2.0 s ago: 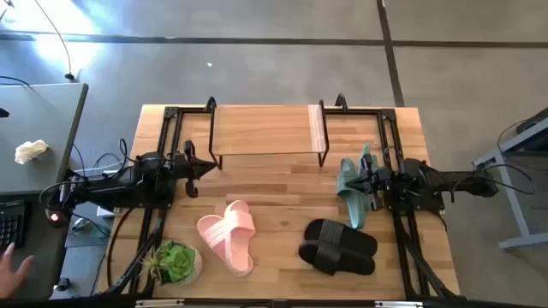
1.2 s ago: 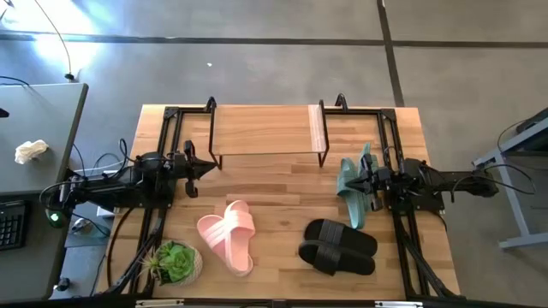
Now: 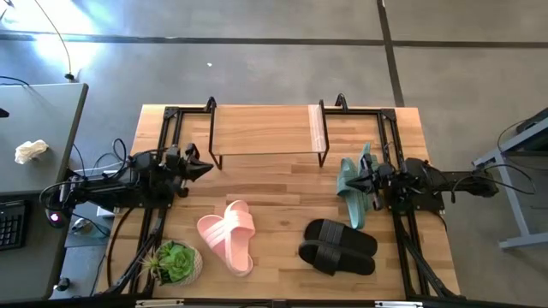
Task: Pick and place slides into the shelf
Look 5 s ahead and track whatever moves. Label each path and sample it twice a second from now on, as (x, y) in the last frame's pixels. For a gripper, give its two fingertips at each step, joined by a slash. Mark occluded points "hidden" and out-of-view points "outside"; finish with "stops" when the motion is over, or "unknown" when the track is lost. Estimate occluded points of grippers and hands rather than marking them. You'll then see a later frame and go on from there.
green slide sandal: (352, 192) (352, 192) (352, 192) (352, 192) (352, 192) (352, 192) (353, 192) (352, 189) (339, 191) (326, 192) (302, 173)
robot's left gripper: (212, 168)/(212, 168) (192, 170)/(192, 170) (185, 170)/(185, 170) (195, 172)/(195, 172) (199, 175)/(198, 175) (204, 177)/(204, 177) (207, 179)/(207, 179) stops
robot's right gripper: (346, 183)/(346, 183) (349, 180)/(349, 180) (357, 184)/(356, 183) (344, 186)/(343, 180) (345, 191)/(344, 184) (345, 196)/(343, 189) (348, 187)/(344, 182) (344, 182)/(342, 179) (343, 173)/(343, 173) (329, 182)/(329, 182) (311, 157)/(311, 157)

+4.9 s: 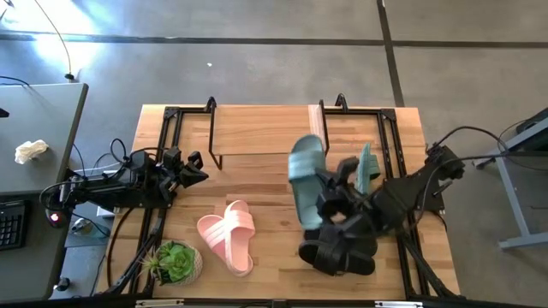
green slide sandal: (307, 181) (280, 141) (264, 116) (265, 123) (265, 129) stops
robot's right gripper: (314, 168)/(314, 168) (281, 124)/(281, 124) (271, 106)/(271, 106) (275, 112)/(275, 112) (273, 117)/(273, 117) (272, 120)/(272, 120) (271, 122)/(274, 116) (276, 129)/(279, 121) (322, 168)/(324, 160) (362, 178)/(367, 172) (371, 182)/(376, 178)

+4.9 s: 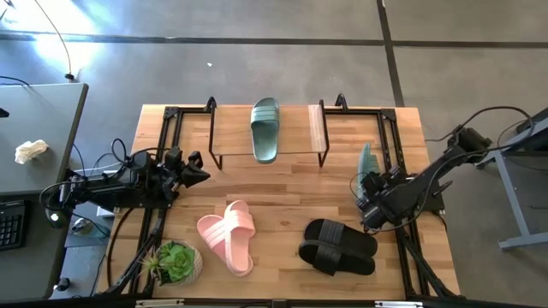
green slide sandal: (366, 175) (366, 175) (366, 175) (365, 175) (363, 174) (360, 173) (358, 172) stops
robot's right gripper: (370, 184)/(375, 179) (376, 181)/(382, 179) (375, 176)/(381, 174) (375, 175)/(381, 173) (373, 170)/(379, 168) (367, 169)/(373, 167) (353, 170)/(358, 167) (350, 176)/(353, 171) (349, 176)/(353, 166) (356, 172)/(360, 162) (357, 168)/(362, 159)

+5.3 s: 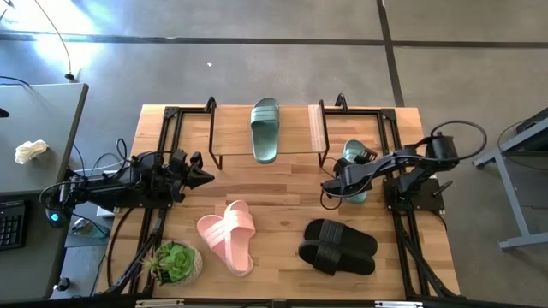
green slide sandal: (355, 171) (350, 180) (345, 188) (332, 200) (305, 150) (295, 114) (298, 121) (294, 124) stops
robot's right gripper: (357, 166)/(361, 160) (358, 164)/(358, 164) (355, 174)/(355, 174) (334, 181)/(334, 181) (309, 130)/(309, 130) (298, 102)/(298, 102) (304, 108)/(304, 108) (300, 113)/(300, 113) (297, 117)/(297, 117) (294, 122)/(297, 118) (298, 120)/(301, 115)

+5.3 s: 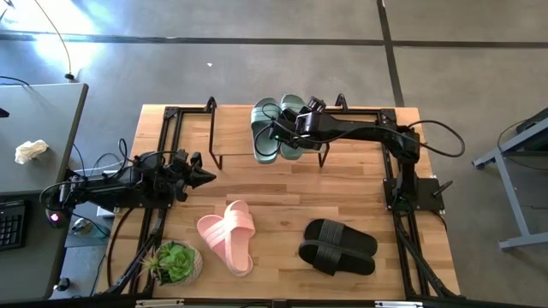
black slide sandal: (336, 258) (336, 258) (336, 258) (336, 258) (336, 258) (336, 258) (336, 258) (336, 258) (336, 256) (333, 253) (318, 237)
robot's left gripper: (216, 178)/(216, 178) (216, 178)/(216, 178) (216, 178)/(216, 178) (216, 178)/(216, 178) (215, 178)/(215, 178) (215, 180)/(215, 180) (215, 180)/(215, 180) (215, 179)/(215, 180) (215, 179)/(215, 180) (213, 183)/(213, 183) (193, 186)/(193, 186)
robot's right gripper: (300, 118)/(304, 113) (299, 122)/(302, 117) (311, 158)/(314, 151) (332, 228)/(336, 221) (341, 275)/(346, 269) (334, 281)/(339, 276) (335, 274)/(340, 270) (332, 271)/(337, 267) (325, 263)/(329, 260) (324, 260)/(324, 260) (308, 248)/(308, 248)

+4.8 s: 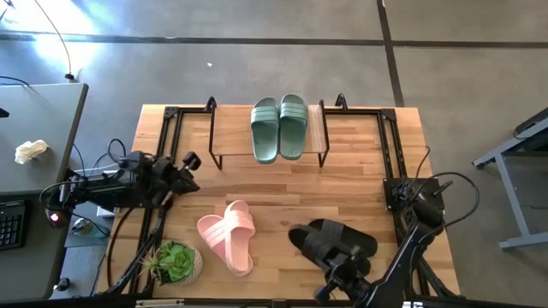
black slide sandal: (327, 250) (306, 220) (292, 198) (278, 192) (268, 190) (268, 190) (267, 195) (265, 201) (262, 208) (269, 210) (272, 204)
robot's left gripper: (198, 189)/(198, 189) (203, 174)/(203, 176) (232, 175)/(227, 186) (241, 177)/(236, 186) (242, 173)/(240, 179) (242, 174)/(241, 177) (242, 174)/(241, 176) (238, 181)/(237, 182) (232, 187)/(231, 188) (244, 187)/(244, 188) (244, 185)/(244, 185)
robot's right gripper: (317, 256)/(317, 256) (294, 223)/(294, 223) (277, 211)/(277, 211) (265, 202)/(265, 202) (256, 197)/(256, 197) (256, 199)/(256, 199) (272, 217)/(276, 207) (303, 257)/(303, 245) (309, 250)/(307, 242) (307, 251)/(302, 247) (302, 249)/(298, 247)

